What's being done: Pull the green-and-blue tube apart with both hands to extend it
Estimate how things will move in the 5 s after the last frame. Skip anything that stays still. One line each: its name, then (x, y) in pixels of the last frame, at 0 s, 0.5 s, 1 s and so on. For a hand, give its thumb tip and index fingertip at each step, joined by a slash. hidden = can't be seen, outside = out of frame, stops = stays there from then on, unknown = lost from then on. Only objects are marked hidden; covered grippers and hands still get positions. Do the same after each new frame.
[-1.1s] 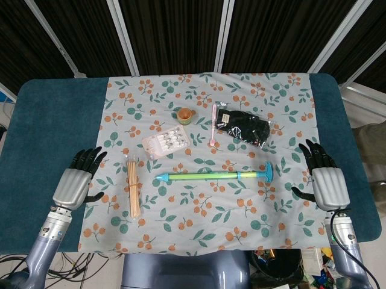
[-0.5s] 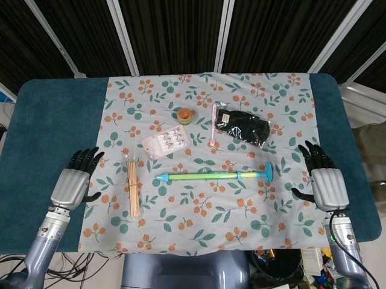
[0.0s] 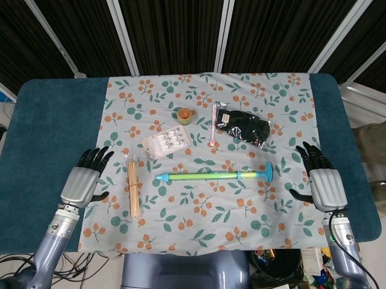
green-and-blue plunger tube: (213, 176) (213, 176) (213, 176) (213, 176) (216, 175) (217, 176) (210, 178) (201, 180) (198, 180) (196, 179) (195, 178)
left robot hand: (109, 193)/(113, 152) (132, 187)/(139, 160) (155, 182)/(161, 163) (163, 183)/(167, 166) (168, 184)/(173, 168) (171, 182)/(175, 168) (164, 181)/(168, 169) (155, 184)/(158, 173) (151, 183)/(154, 173) (150, 182)/(153, 172) (150, 181)/(153, 171)
right robot hand: (289, 190)/(296, 146) (286, 191)/(293, 148) (287, 191)/(295, 147) (285, 191)/(294, 147) (286, 191)/(295, 147) (287, 190)/(296, 148) (285, 190)/(291, 153) (269, 188)/(271, 162) (246, 188)/(247, 171) (242, 186)/(244, 173) (240, 186)/(242, 175)

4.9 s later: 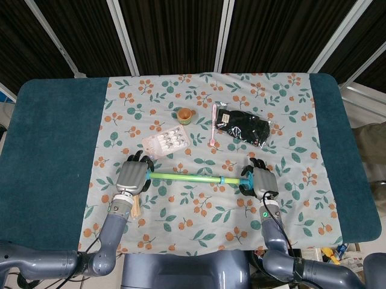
green-and-blue plunger tube: (195, 178) (195, 178) (196, 177) (197, 177) (199, 177) (200, 177) (202, 176) (200, 174) (197, 172) (197, 171) (206, 167)
left robot hand: (150, 181)/(153, 171) (150, 180)/(153, 171) (150, 180)/(153, 171) (151, 180)/(154, 171) (153, 180)/(156, 170) (152, 180)/(154, 170) (146, 179)/(148, 169) (131, 177)/(133, 168) (116, 175)/(117, 166) (113, 175)/(114, 166) (110, 183)/(111, 156)
right robot hand: (240, 186)/(242, 175) (240, 186)/(242, 176) (241, 185)/(242, 175) (240, 184)/(242, 175) (241, 184)/(243, 176) (244, 183)/(247, 176) (254, 181)/(257, 174) (265, 179)/(268, 172) (275, 178)/(278, 171) (280, 178)/(283, 170) (281, 181)/(293, 154)

